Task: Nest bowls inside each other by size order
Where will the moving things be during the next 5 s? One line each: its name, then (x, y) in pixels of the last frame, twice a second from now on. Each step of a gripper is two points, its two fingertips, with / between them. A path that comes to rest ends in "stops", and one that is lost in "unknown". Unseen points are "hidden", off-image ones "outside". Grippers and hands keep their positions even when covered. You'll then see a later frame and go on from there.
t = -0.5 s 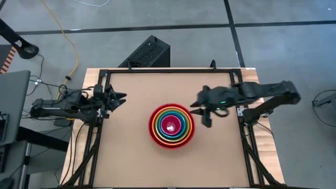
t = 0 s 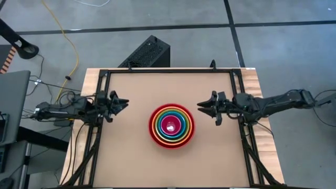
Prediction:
robot's left gripper: (128, 101)/(128, 104) (131, 107)/(131, 108) stops
robot's right gripper: (198, 108)/(198, 104) (202, 118)/(202, 117) (209, 120)/(209, 120) stops

